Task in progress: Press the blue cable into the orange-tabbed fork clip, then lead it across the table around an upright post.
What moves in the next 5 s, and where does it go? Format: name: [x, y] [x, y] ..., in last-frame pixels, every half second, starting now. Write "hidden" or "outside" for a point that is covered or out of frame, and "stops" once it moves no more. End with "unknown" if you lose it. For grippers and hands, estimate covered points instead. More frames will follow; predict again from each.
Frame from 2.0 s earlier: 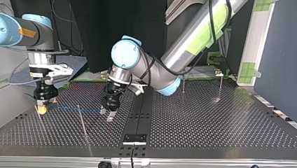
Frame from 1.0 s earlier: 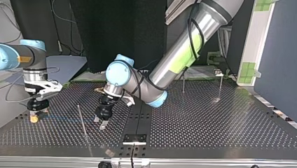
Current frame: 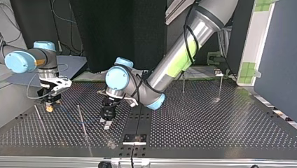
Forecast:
blue cable: [100, 120] [101, 116] [101, 117] [101, 117] [101, 118] [101, 120] [100, 120] [98, 116] [96, 113] [93, 112] [90, 109]
robot's left gripper: [104, 125] [107, 117] [113, 117] [114, 117] [114, 117] [115, 117] [115, 114] [112, 111] [108, 111] [103, 110] [94, 102]
robot's right gripper: [53, 107] [66, 98] [76, 88] [80, 83] [83, 79] [83, 77] [89, 69] [94, 60] [96, 55] stops

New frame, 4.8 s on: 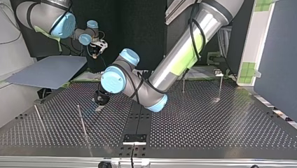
blue cable: [91, 110] [89, 108] [89, 107] [88, 107] [89, 107] [89, 107] [90, 106] [93, 104] [96, 102] [97, 100] [99, 99]
robot's left gripper: [97, 106] [91, 102] [86, 103] [88, 103] [92, 105] [95, 104] [95, 101] [98, 105] [96, 106] [97, 104] [103, 97]

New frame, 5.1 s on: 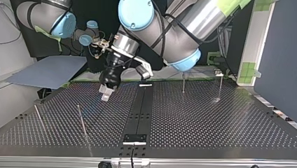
robot's left gripper: [104, 95] [110, 88] [116, 80] [122, 73] [131, 66] [143, 59] [151, 49] [156, 45] stops

